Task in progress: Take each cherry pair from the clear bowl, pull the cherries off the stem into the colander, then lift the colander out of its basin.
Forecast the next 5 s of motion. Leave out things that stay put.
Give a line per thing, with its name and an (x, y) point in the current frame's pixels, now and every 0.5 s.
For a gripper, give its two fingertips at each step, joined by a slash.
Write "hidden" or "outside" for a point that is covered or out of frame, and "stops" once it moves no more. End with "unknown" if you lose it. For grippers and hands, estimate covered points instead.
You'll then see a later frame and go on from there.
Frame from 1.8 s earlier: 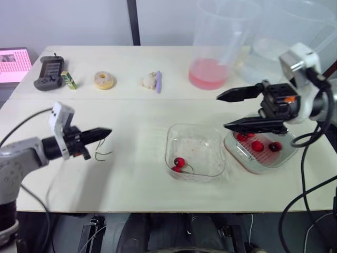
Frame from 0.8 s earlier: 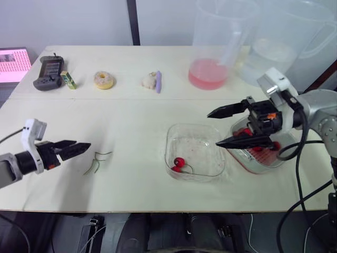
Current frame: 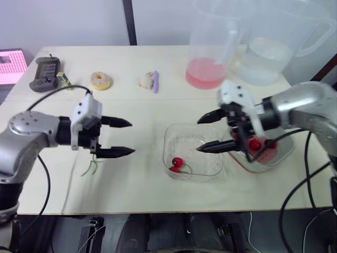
green forked cherry stem: (188, 169) (188, 169) (186, 168) (189, 161) (191, 154) (191, 156) (190, 156) (185, 156) (183, 155) (182, 154) (182, 137)
red cherry: (179, 162) (179, 162) (178, 160) (181, 155) (183, 153) (182, 157) (180, 159) (178, 162) (178, 164) (178, 163) (179, 149)
red cherry: (176, 170) (176, 170) (174, 168) (178, 165) (183, 161) (187, 166) (187, 168) (186, 169) (188, 165) (191, 163) (192, 146)
clear square bowl: (195, 152) (195, 152) (194, 152) (194, 152) (194, 152) (194, 152) (193, 152) stops
left gripper: (132, 125)/(135, 151) (133, 129)/(136, 155) (134, 126)/(138, 153) (136, 127)/(139, 154) (137, 129)/(141, 155) (139, 128)/(143, 155) (145, 129)/(146, 156) (146, 130)/(146, 157) (144, 129)/(145, 156) (144, 129)/(145, 156) (143, 126)/(145, 152)
right gripper: (197, 123)/(196, 149) (184, 142)/(181, 164) (179, 152)/(176, 165) (181, 151)/(181, 158) (184, 149)/(186, 156) (180, 134)/(188, 156) (184, 149)/(182, 172) (185, 157)/(183, 173) (187, 159)/(186, 169) (189, 159)/(188, 166) (191, 141)/(189, 150)

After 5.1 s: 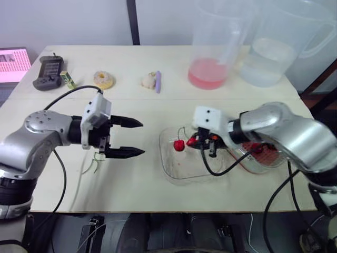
green forked cherry stem: (182, 132) (178, 114) (174, 96) (170, 82) (169, 81) (170, 83) (171, 85) (170, 84) (171, 88) (173, 96) (175, 96)
red cherry: (179, 145) (176, 127) (173, 109) (171, 94) (171, 94) (172, 97) (172, 98) (172, 98) (172, 102) (174, 111) (176, 110)
red cherry: (192, 142) (189, 122) (185, 103) (183, 87) (183, 87) (183, 89) (183, 90) (182, 91) (184, 97) (189, 106) (191, 106)
left gripper: (143, 125)/(145, 151) (154, 103)/(161, 124) (165, 81)/(177, 97) (175, 64)/(188, 75) (177, 69)/(180, 73) (176, 70)/(183, 76) (173, 73)/(182, 80) (175, 76)/(179, 79) (178, 81)/(179, 83) (180, 89)/(181, 91) (182, 89)/(183, 91)
right gripper: (191, 137)/(189, 145) (188, 117)/(186, 126) (185, 98)/(184, 107) (182, 82)/(182, 92) (181, 81)/(182, 92) (181, 84)/(182, 94) (181, 85)/(182, 96) (180, 85)/(181, 96) (191, 86)/(188, 101) (209, 86)/(200, 110) (186, 97)/(180, 118)

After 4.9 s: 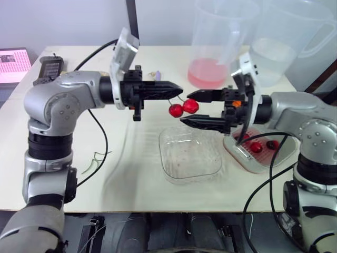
green forked cherry stem: (175, 96) (175, 96) (177, 97) (178, 97) (179, 96) (180, 96) (182, 95) (183, 95) (182, 95) (179, 98) (177, 101)
red cherry: (176, 110) (176, 111) (178, 111) (178, 109) (178, 108) (178, 107) (179, 107) (180, 107) (197, 112) (238, 127) (270, 143)
red cherry: (191, 106) (191, 105) (193, 107) (219, 120) (245, 134) (261, 142) stops
right gripper: (186, 96)/(180, 120) (186, 99)/(181, 110) (189, 101)/(184, 110) (218, 108)/(210, 121) (247, 115)/(236, 132) (253, 116)/(241, 134) (223, 111)/(214, 125) (194, 106)/(188, 116) (193, 108)/(189, 116) (235, 121)/(231, 129) (269, 133)/(263, 144)

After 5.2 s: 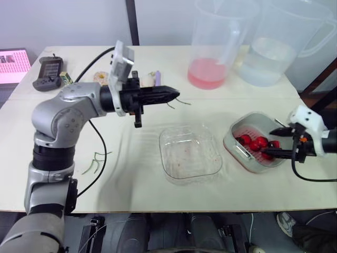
green forked cherry stem: (177, 101) (166, 108) (107, 150) (101, 161) stops
dark red cherry: (240, 140) (240, 140) (240, 140) (240, 140) (240, 140) (240, 140) (240, 140) (240, 140) (240, 139) (241, 138) (247, 135)
red cherry: (245, 140) (245, 140) (245, 140) (245, 140) (245, 140) (245, 140) (245, 140) (245, 140) (246, 140) (247, 139) (252, 136)
left gripper: (179, 92)/(180, 94) (168, 99)/(169, 101) (111, 142)/(112, 144) (87, 146)/(93, 148) (95, 119)/(105, 129) (137, 98)/(143, 120) (145, 106)/(150, 129) (152, 114)/(158, 137) (156, 118)/(162, 142) (155, 115)/(162, 140) (158, 113)/(164, 137)
right gripper: (269, 133)/(260, 151) (261, 85)/(253, 109) (215, 90)/(223, 123) (214, 97)/(222, 128) (229, 104)/(231, 132) (249, 114)/(242, 139) (249, 122)/(242, 145) (248, 131)/(241, 150) (247, 139)/(241, 154) (244, 146)/(241, 154) (248, 147)/(245, 153)

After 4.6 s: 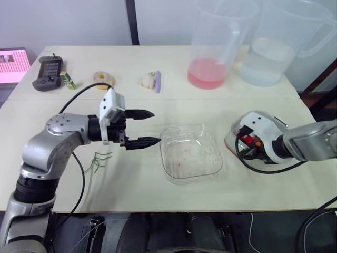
red cherry: hidden hidden hidden (279, 129) (281, 125) (279, 123) (280, 119) (266, 109) (248, 97) hidden hidden
pale green colander: (262, 140) (267, 137) (273, 133) (278, 130) (278, 125) (276, 123) (277, 119) (263, 106) (244, 91) (222, 92) (213, 103)
dark red cherry: (241, 138) (249, 135) (256, 131) (263, 127) (264, 122) (263, 120) (264, 116) (251, 106) (234, 94) (210, 98) (205, 110)
red cherry: (247, 139) (254, 135) (260, 131) (266, 127) (266, 121) (264, 119) (265, 116) (252, 105) (236, 94) (212, 98) (206, 109)
red cherry: (255, 144) (261, 140) (267, 136) (272, 132) (273, 127) (271, 126) (272, 123) (260, 112) (244, 99) hidden (215, 116)
left gripper: (155, 115)/(162, 139) (159, 113)/(165, 137) (163, 111)/(168, 135) (168, 109)/(171, 134) (171, 109)/(173, 134) (170, 107)/(172, 134) (168, 107)/(170, 133) (164, 106)/(167, 131) (160, 103)/(163, 129) (150, 109)/(156, 134) (144, 112)/(153, 137)
right gripper: (244, 148)/(241, 154) (249, 146)/(246, 152) (255, 145)/(252, 150) (259, 143)/(257, 147) (258, 138)/(255, 141) (256, 136)/(253, 139) (257, 132)/(253, 135) (244, 122)/(241, 125) (229, 109)/(225, 113) (214, 109)/(212, 113) (212, 115)/(210, 124)

